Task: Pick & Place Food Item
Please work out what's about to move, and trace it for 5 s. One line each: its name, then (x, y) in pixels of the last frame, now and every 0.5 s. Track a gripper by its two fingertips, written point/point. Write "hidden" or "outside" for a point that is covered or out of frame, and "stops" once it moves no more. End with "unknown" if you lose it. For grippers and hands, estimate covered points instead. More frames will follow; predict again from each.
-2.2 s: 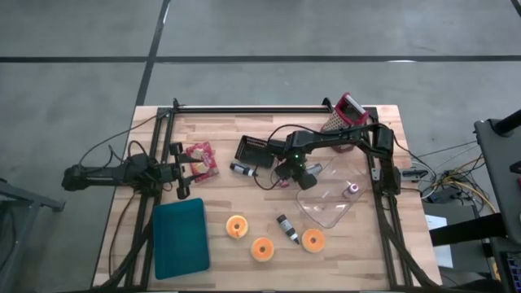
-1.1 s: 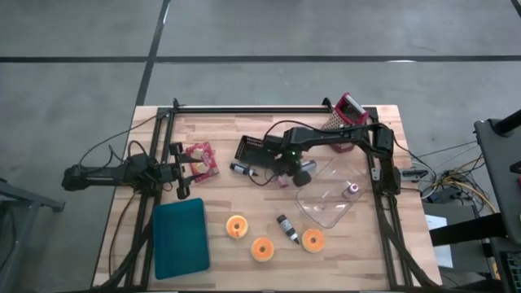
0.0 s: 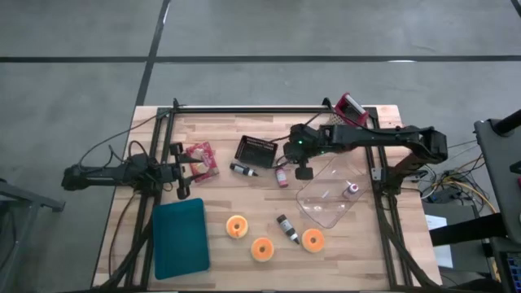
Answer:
robot's right gripper: (287, 158)/(287, 157) (291, 150)/(292, 149) (311, 159)/(311, 158) (329, 168)/(330, 167) (339, 168)/(340, 167) (340, 170)/(341, 170) (340, 170)/(342, 169) (339, 172)/(346, 170) (340, 170)/(348, 168) (330, 162)/(337, 158) (305, 160)/(310, 156)

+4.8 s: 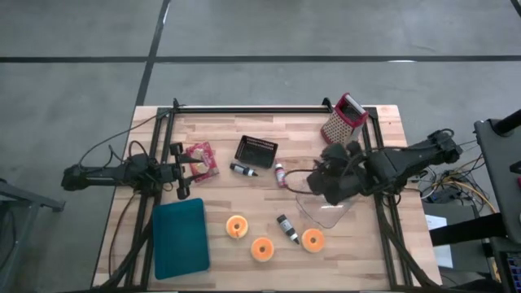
pink bottle with white label: (281, 176) (281, 176) (281, 176) (281, 176) (281, 176) (281, 176) (282, 177) (283, 177) (284, 177) (292, 177) (294, 176)
robot's right gripper: (314, 160)/(320, 156) (294, 155)/(299, 150) (285, 154)/(288, 149) (280, 155)/(285, 150) (276, 158)/(281, 153) (274, 162)/(280, 158) (274, 163)/(279, 159) (277, 165)/(282, 161) stops

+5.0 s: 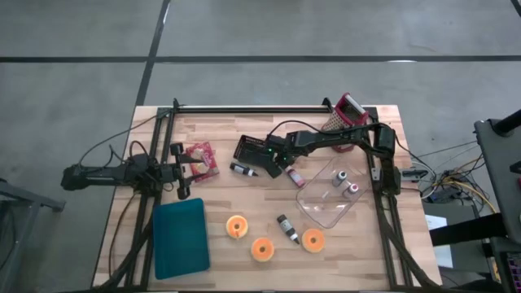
robot's right gripper: (281, 164)/(281, 164) (280, 163)/(280, 163) (278, 161)/(278, 161) (281, 164)/(282, 163) (283, 165)/(287, 162) (285, 164)/(289, 161) (289, 163)/(294, 159) (286, 165)/(292, 159) (286, 166)/(291, 161) stops

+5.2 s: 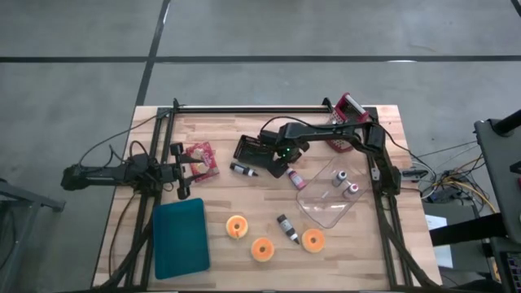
robot's right gripper: (284, 169)/(289, 164) (285, 169)/(290, 165) (288, 169)/(291, 167) (289, 169)/(291, 168) (289, 169)/(291, 168) (289, 169)/(290, 168) (284, 162)/(285, 161) (279, 155)/(280, 154) (286, 153)/(288, 152) (306, 157)/(308, 156) (319, 166)/(321, 165)

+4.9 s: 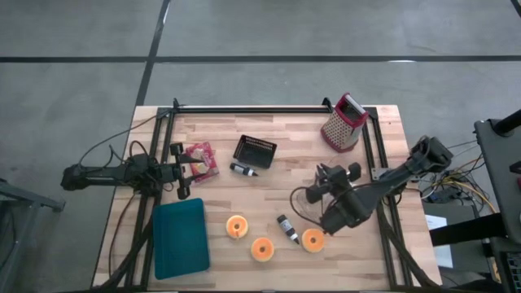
robot's right gripper: (318, 165)/(320, 165) (326, 170)/(328, 169) (327, 178)/(328, 176) (325, 179)/(327, 178) (326, 180)/(329, 179) (325, 181)/(330, 178) (325, 180)/(330, 177) (319, 174)/(322, 171) (290, 196)/(292, 193) (288, 235)/(290, 231) (293, 253)/(295, 249)

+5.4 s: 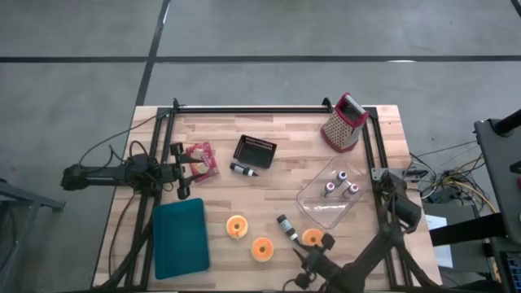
robot's right gripper: (293, 247)/(296, 243) (293, 247)/(298, 241) (293, 246)/(299, 240) (294, 244)/(300, 238) (295, 242)/(299, 239) (297, 241)/(298, 240) (296, 242)/(297, 240) (295, 242)/(296, 240) (298, 240)/(300, 239) (297, 234)/(298, 232) (294, 225)/(295, 223)

